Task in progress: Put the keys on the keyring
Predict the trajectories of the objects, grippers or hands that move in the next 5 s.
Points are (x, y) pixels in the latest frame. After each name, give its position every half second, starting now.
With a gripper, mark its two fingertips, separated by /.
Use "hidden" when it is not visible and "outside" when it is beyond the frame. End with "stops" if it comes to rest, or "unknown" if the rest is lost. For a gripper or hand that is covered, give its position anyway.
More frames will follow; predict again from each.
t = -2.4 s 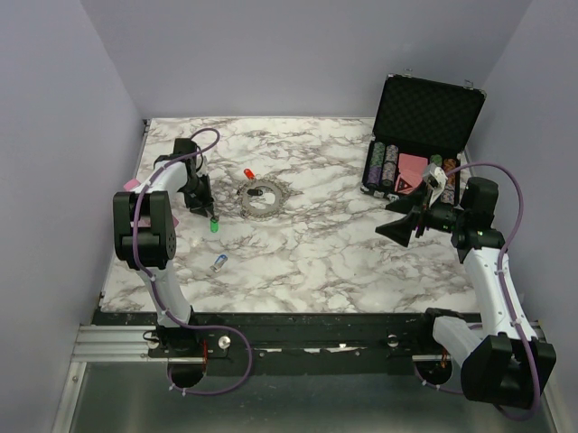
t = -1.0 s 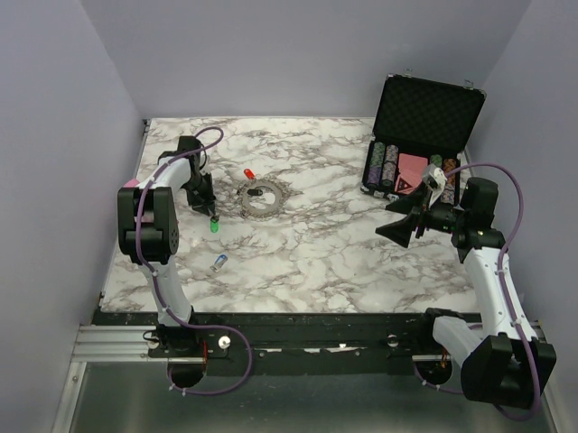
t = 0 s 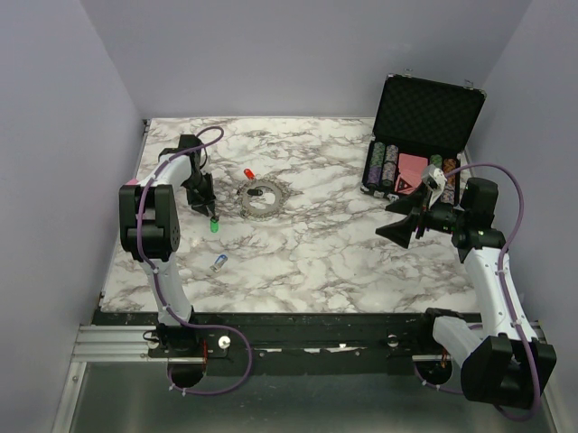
key with green tag: (214, 223) (214, 223) (215, 224) (216, 225) (219, 210) (291, 247) (341, 263) (359, 269) (347, 276) stops
robot's left gripper: (210, 214)/(215, 212) (211, 214)/(215, 214) (215, 214)/(216, 214) (215, 216)/(215, 216) (217, 209)/(217, 209) (291, 239)/(291, 239) (346, 259)/(346, 259) (362, 261)/(362, 261) (347, 272)/(347, 272) (349, 268)/(349, 268) (353, 267)/(353, 267)
robot's right gripper: (377, 228)/(387, 208) (377, 228)/(387, 208) (377, 228)/(387, 208) (377, 229)/(387, 208) (377, 231)/(386, 208) (374, 254)/(374, 223) (368, 272)/(362, 244) (372, 261)/(376, 236) (365, 281)/(359, 262) (356, 273)/(353, 266) (355, 273)/(352, 268)

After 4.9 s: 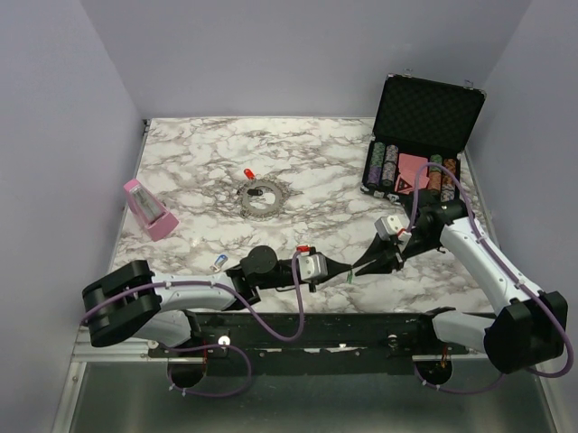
key with green tag: (350, 275) (349, 275) (349, 275) (348, 276) (348, 278) (348, 278) (348, 279) (348, 292) (352, 298) stops
robot's left gripper: (352, 267)/(352, 267) (353, 267)/(353, 267) (332, 266)/(336, 281) (346, 266)/(348, 273) (344, 271)/(345, 278) (348, 273)/(348, 276) (349, 275)/(349, 276) (345, 277)/(345, 277) (338, 277)/(338, 277) (313, 267)/(326, 286) (292, 263)/(309, 283)
robot's right gripper: (355, 273)/(352, 267) (353, 269)/(353, 269) (352, 271)/(352, 271) (351, 273)/(351, 273) (351, 272)/(351, 272) (350, 271)/(350, 271) (350, 272)/(350, 272) (352, 278)/(349, 267) (352, 277)/(348, 266) (363, 281)/(362, 266) (363, 289)/(361, 278)

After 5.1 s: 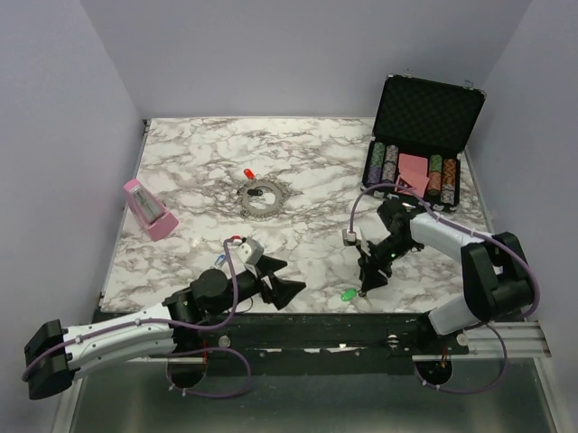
key with green tag: (354, 295) (354, 295) (354, 295) (353, 290) (343, 267) (335, 262) (336, 266) (338, 269) (344, 270) (339, 269) (338, 269)
robot's left gripper: (288, 263)/(305, 282) (281, 268)/(299, 285) (281, 268)/(299, 285) (282, 269)/(299, 286) (303, 255)/(318, 274) (328, 256)/(333, 269) (332, 260)/(336, 271) (335, 262)/(338, 268) (338, 266)/(338, 266) stops
robot's right gripper: (362, 290)/(361, 279) (358, 292)/(358, 284) (357, 289)/(357, 287) (357, 283)/(357, 283) (344, 257)/(344, 257) (338, 256)/(338, 256) (338, 258)/(338, 258) stops

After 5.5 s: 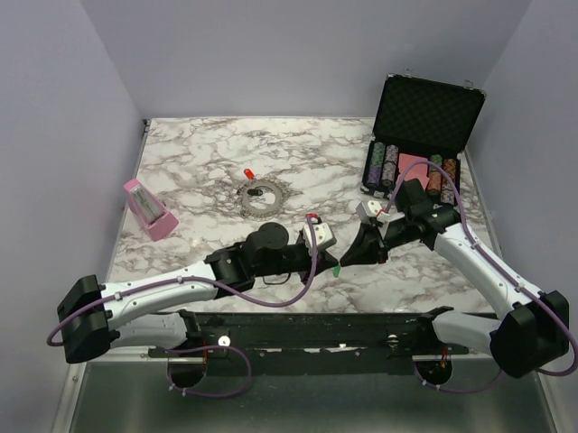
key with green tag: (337, 269) (337, 271) (337, 272) (336, 273) (336, 275) (337, 276) (339, 276) (340, 275) (343, 280) (345, 280) (359, 265)
robot's left gripper: (339, 263)/(339, 263) (337, 268)/(337, 268) (337, 269)/(337, 269) (338, 269)/(338, 269) (338, 270)/(338, 270) (304, 259)/(312, 276) (326, 256)/(331, 273) (334, 264)/(337, 277) (336, 265)/(339, 279) (302, 256)/(314, 281) (283, 252)/(299, 277)
robot's right gripper: (341, 263)/(340, 261) (341, 265)/(340, 260) (340, 267)/(338, 262) (339, 268)/(338, 266) (339, 268)/(339, 268) (340, 268)/(340, 268) (341, 266)/(341, 266) (343, 269)/(343, 269) (346, 275)/(346, 275) (349, 278)/(349, 278) (361, 260)/(361, 260)

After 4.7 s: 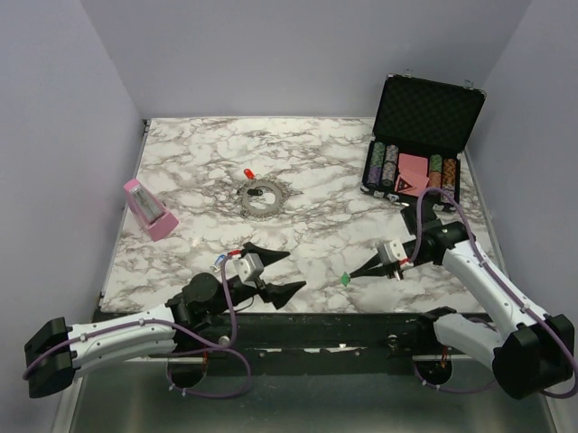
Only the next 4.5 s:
key with green tag: (346, 279) (370, 260) (390, 261) (370, 256) (367, 254) stops
robot's left gripper: (291, 254)/(306, 281) (275, 251)/(293, 275) (264, 249)/(282, 271) (262, 253)/(280, 274) (262, 253)/(280, 274) (262, 253)/(280, 274) (262, 252)/(282, 271) (238, 220)/(264, 220) (251, 229)/(270, 222) (263, 214)/(275, 206)
robot's right gripper: (350, 274)/(350, 274) (379, 249)/(379, 249) (390, 255)/(390, 255) (365, 246)/(365, 246) (360, 245)/(360, 245) (358, 246)/(360, 242) (356, 233)/(361, 223) (359, 240)/(362, 219) stops

